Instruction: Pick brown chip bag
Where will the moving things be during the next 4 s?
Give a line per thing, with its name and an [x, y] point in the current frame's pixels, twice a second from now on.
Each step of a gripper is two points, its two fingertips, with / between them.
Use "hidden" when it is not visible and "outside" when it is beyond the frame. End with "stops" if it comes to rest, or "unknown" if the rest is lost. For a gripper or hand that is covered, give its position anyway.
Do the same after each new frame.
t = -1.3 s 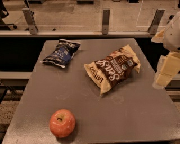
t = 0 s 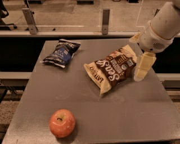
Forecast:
brown chip bag: [113, 69] [113, 69] [113, 69] [113, 69] [113, 69] [112, 69] [114, 64] [117, 56] [116, 45]
robot gripper: [137, 79]/[130, 41] [129, 78]/[121, 43] [124, 77]/[113, 45] [123, 77]/[109, 51] [120, 77]/[108, 60] [117, 72]/[109, 60] [117, 62]/[111, 54] [119, 51]/[114, 44] [118, 37]/[114, 31]

